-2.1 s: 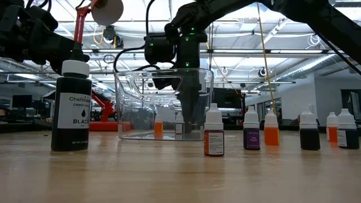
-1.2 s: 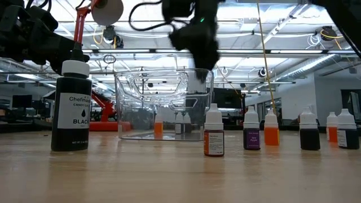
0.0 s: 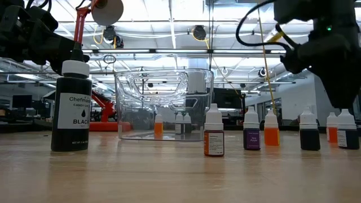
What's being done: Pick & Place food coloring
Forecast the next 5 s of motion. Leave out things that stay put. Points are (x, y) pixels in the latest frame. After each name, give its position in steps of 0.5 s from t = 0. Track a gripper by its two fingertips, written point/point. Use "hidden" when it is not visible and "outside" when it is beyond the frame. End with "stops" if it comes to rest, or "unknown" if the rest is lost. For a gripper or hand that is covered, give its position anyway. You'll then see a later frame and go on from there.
orange food coloring bottle: (333, 127) (333, 127) (333, 127) (333, 127) (295, 94) (256, 60) (218, 32) (186, 37) (187, 84) (180, 98) (174, 112)
robot's right gripper: (338, 99)/(345, 101) (328, 107)/(334, 109) (329, 117)/(334, 117) (329, 116)/(333, 117) (334, 116)/(335, 117) (305, 103)/(305, 103) (212, 15)/(213, 17) (182, 38)/(183, 39) (185, 83)/(185, 84) (177, 103)/(177, 103) (171, 116)/(171, 116)

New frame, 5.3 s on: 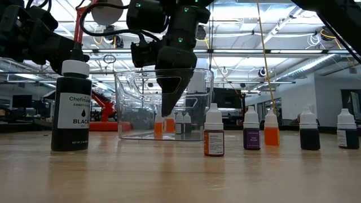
robot's right gripper: (169, 116)/(169, 116) (171, 117)/(171, 117) (171, 117)/(171, 117) (171, 108)/(170, 109) (215, 49)/(217, 55) (259, 72)/(255, 74) (263, 110)/(256, 107) (258, 120)/(254, 118) (258, 122)/(254, 119) stops

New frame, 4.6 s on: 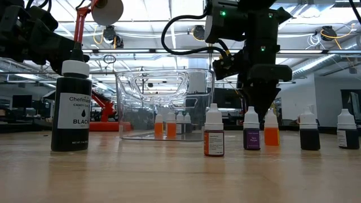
orange food coloring bottle: hidden hidden hidden (202, 39) (189, 73) (179, 101) (180, 111) (180, 120) (180, 124) stops
robot's right gripper: (257, 121)/(255, 120) (258, 124)/(257, 123) (246, 90)/(246, 90) (200, 31)/(200, 32) (189, 73)/(189, 73) (185, 101)/(185, 101) (186, 120)/(186, 121) (185, 120)/(185, 122) (185, 85)/(186, 91) (250, 34)/(253, 44) (334, 76)/(335, 81)

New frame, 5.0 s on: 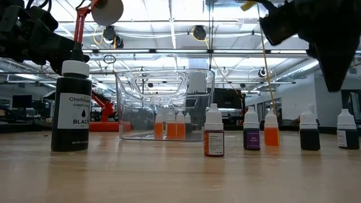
dark white-labeled food coloring bottle: (347, 129) (347, 129) (348, 129) (348, 129) (348, 129) (348, 129) (304, 94) (219, 43) (183, 55) (191, 104) (193, 119)
robot's right gripper: (334, 76)/(335, 81) (347, 109)/(347, 110) (344, 109)/(344, 111) (353, 114)/(352, 114) (352, 121)/(351, 120) (352, 121)/(351, 120) (330, 111)/(329, 111) (205, 25)/(206, 27) (176, 53)/(177, 54) (195, 100)/(195, 100) (197, 117)/(197, 117)

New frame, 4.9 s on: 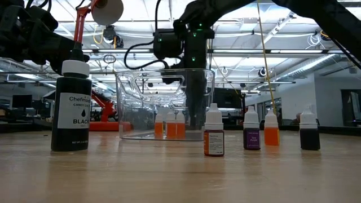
orange food coloring bottle: (171, 123) (170, 123) (162, 123) stops
orange food coloring bottle: (180, 124) (179, 124) (173, 124) stops
robot's right gripper: (196, 115)/(197, 114) (200, 123)/(200, 123) (195, 118)/(198, 118) (213, 62)/(216, 67) outside/(324, 4) outside outside outside outside outside outside

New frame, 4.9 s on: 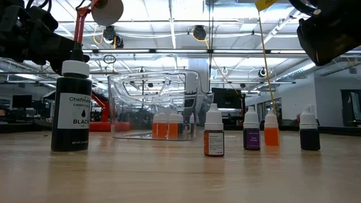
dark food coloring bottle: hidden hidden hidden hidden hidden (204, 35) (193, 66) (182, 96) (184, 116) (186, 123) (186, 123)
robot's right gripper: outside outside outside outside (313, 41)/(312, 45) (196, 24)/(196, 26) (182, 73)/(183, 74) (185, 102)/(185, 103) (188, 117)/(189, 118) (184, 119)/(186, 120) (183, 109)/(186, 111)

